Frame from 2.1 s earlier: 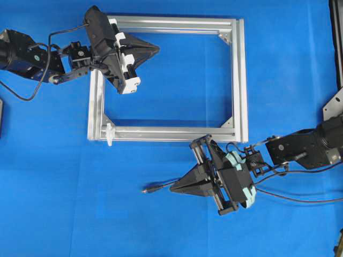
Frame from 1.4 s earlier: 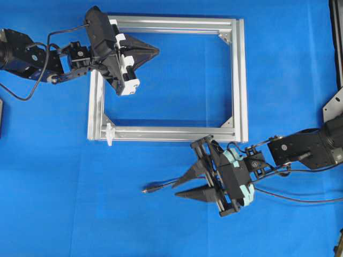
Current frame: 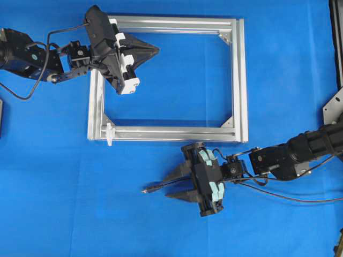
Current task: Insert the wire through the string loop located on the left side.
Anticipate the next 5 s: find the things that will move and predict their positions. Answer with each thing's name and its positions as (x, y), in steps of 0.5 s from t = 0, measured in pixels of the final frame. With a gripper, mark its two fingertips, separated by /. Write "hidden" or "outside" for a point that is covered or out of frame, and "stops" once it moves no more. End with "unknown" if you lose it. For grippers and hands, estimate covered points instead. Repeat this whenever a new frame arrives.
black wire with USB plug: (243, 185) (243, 187) (242, 186) (242, 186) (242, 186) (242, 186) (242, 180) (241, 167) (240, 160) (236, 161) (230, 164)
robot's right gripper: (167, 198)/(164, 185) (169, 190)/(169, 190) (169, 191)/(168, 191) (169, 191)/(169, 190) (169, 191)/(169, 190) (169, 191)/(169, 190) (167, 184)/(167, 183) (164, 146)/(164, 145) (164, 141)/(164, 140) (153, 140)/(153, 140) (143, 138)/(143, 138)

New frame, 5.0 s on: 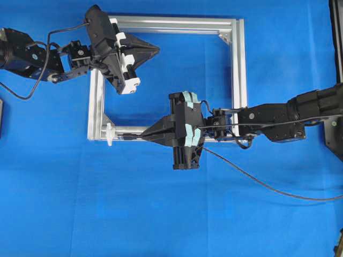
black wire with USB plug: (230, 164) (230, 164) (230, 164) (230, 164) (230, 164) (225, 166) (216, 169) stops
robot's left gripper: (159, 49)/(160, 51) (159, 49)/(160, 51) (159, 49)/(160, 51) (159, 49)/(160, 51) (159, 49)/(160, 51) (159, 49)/(160, 51) (159, 49)/(160, 51) (158, 49)/(159, 51) (118, 54)/(119, 56) (81, 64)/(82, 66) (73, 123)/(73, 125)
robot's right gripper: (144, 138)/(144, 138) (143, 138)/(143, 137) (143, 138)/(143, 137) (144, 138)/(144, 137) (144, 138)/(144, 137) (136, 137)/(136, 136) (114, 138)/(114, 137) stops

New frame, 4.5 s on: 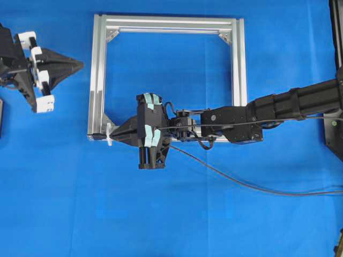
black wire with USB plug: (214, 169) (214, 169) (214, 169) (214, 168) (214, 168) (214, 167) (214, 167) (214, 167) (214, 166) (210, 164) (200, 167)
robot's left gripper: (81, 64)/(82, 66) (73, 123)/(73, 126) (70, 119)/(65, 140) (76, 113)/(68, 151) (100, 122)/(95, 157) (104, 123)/(99, 157) (103, 128)/(103, 139) (104, 130)/(103, 135) (104, 130)/(103, 135) (98, 130)/(98, 135) (79, 126)/(78, 131)
robot's right gripper: (112, 137)/(112, 137) (112, 137)/(112, 136) (112, 137)/(112, 136) (112, 137)/(112, 136) (112, 135)/(112, 135) (112, 135)/(112, 135) (112, 135)/(112, 135) (114, 134)/(114, 134) (114, 152)/(116, 119) stops

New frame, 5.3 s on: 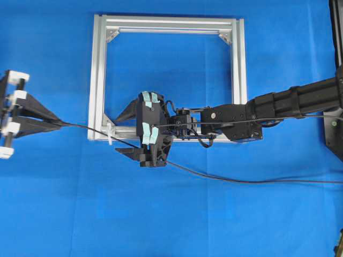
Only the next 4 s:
black wire with USB plug: (191, 171) (184, 167) (178, 164) (180, 165) (184, 164) stops
robot's left gripper: (61, 122)/(60, 128) (29, 117)/(27, 123) (29, 115)/(27, 122) (32, 99)/(22, 138) stops
robot's right gripper: (114, 154)/(117, 118) (114, 154)/(117, 119) (114, 154)/(117, 119) (114, 153)/(117, 118) (111, 151)/(114, 115) (106, 135)/(110, 94) stops

